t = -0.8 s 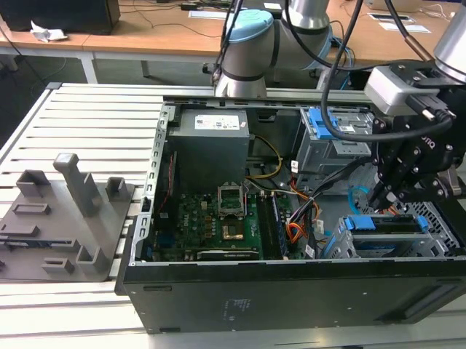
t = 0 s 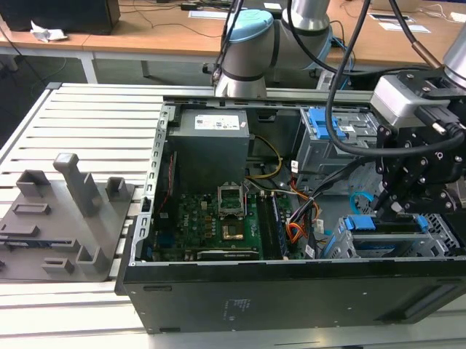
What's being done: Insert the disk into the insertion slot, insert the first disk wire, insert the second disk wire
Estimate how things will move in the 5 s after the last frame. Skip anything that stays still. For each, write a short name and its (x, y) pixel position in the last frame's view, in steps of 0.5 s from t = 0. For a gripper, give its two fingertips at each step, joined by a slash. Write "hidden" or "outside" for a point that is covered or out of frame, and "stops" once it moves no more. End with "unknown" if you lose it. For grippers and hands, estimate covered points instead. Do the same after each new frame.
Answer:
blue SATA cable: (362, 202) (364, 202) (366, 201) (367, 201) (369, 201) stops
gripper: (383, 207)/(386, 211) (382, 206)/(384, 210) (382, 206)/(384, 210) (390, 208)/(392, 212) (390, 209)/(392, 213) (390, 209)/(392, 213) (391, 209)/(393, 213) (390, 210)/(392, 214) (389, 212)/(391, 216) (388, 210)/(392, 218) (391, 205)/(396, 213)

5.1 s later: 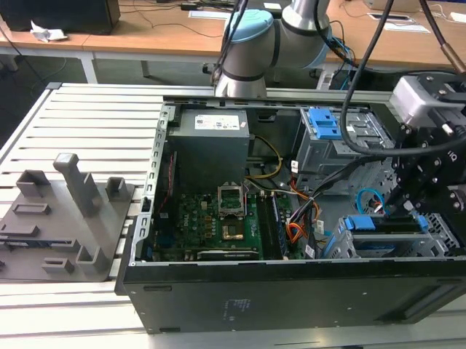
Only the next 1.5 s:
gripper: (394, 202)/(398, 210) (402, 190)/(405, 195) (405, 187)/(406, 187) (404, 187)/(404, 187)

